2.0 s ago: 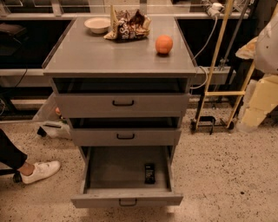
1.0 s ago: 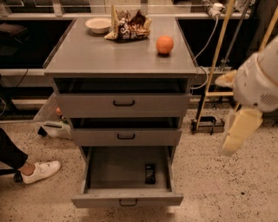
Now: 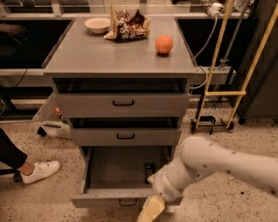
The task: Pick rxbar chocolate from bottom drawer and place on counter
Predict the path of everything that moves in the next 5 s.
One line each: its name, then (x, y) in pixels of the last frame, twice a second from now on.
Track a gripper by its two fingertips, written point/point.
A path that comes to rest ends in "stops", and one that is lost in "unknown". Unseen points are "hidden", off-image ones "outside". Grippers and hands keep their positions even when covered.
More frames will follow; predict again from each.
robot gripper: (140, 220)/(148, 180) (130, 220)/(139, 191) (127, 220)/(136, 195) (122, 217)/(134, 182) (118, 203)/(134, 168) (118, 189)/(137, 158) (122, 185)/(143, 155) (135, 173)/(160, 150) (139, 168)/(165, 149) (138, 166)/(164, 150) (137, 163)/(163, 150)

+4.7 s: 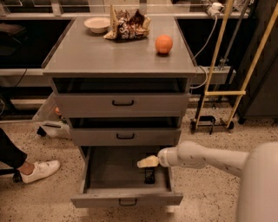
robot gripper: (138, 165)/(164, 150) (136, 163)/(162, 150) (135, 161)/(159, 150) (137, 163)/(162, 153) (140, 166)/(164, 156) (141, 169)/(164, 159) (138, 171)/(161, 162) (136, 173)/(159, 163) (134, 176)/(158, 166) (133, 181)/(157, 170) (135, 181)/(155, 172)

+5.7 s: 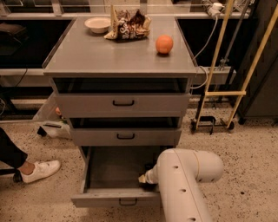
black chocolate rxbar: (150, 173) (150, 173) (149, 173) (153, 171) (162, 168) (165, 169) (162, 172) (157, 173) (154, 169) (154, 160) (160, 142)
robot gripper: (139, 180)/(152, 173) (143, 177)/(150, 173) (146, 176)/(150, 173) (151, 173)/(154, 170) (165, 168)/(166, 164) (166, 169)/(168, 166) (163, 171)/(165, 168) (159, 171)/(160, 168) (156, 167)/(158, 164) (156, 158)/(158, 155) (162, 140)/(164, 137)

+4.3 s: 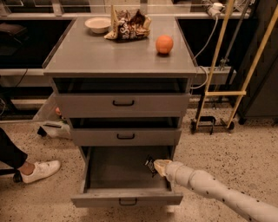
black chocolate rxbar: (152, 166) (158, 148) (163, 130) (172, 111) (182, 96) (197, 72) (204, 57) (195, 54) (176, 49) (162, 47) (147, 45)
robot gripper: (154, 164)/(156, 161) (160, 146)/(162, 143) (165, 128)/(168, 125) (173, 111)/(176, 108) (183, 95)/(186, 91) (199, 68)/(202, 65) (208, 52)/(211, 49) (199, 49)/(202, 45) (179, 45)/(182, 41) (163, 44)/(167, 40) (148, 42)/(151, 39)

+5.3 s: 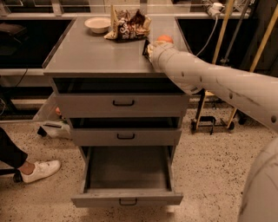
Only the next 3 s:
black chocolate rxbar: (148, 50) (148, 50) (148, 50) (155, 56) stops
robot gripper: (148, 48)/(152, 44) (148, 48)/(152, 44) (148, 48)/(152, 44) (139, 54)/(166, 37) (132, 61)/(176, 33) (140, 64)/(187, 32) (150, 72)/(204, 33)

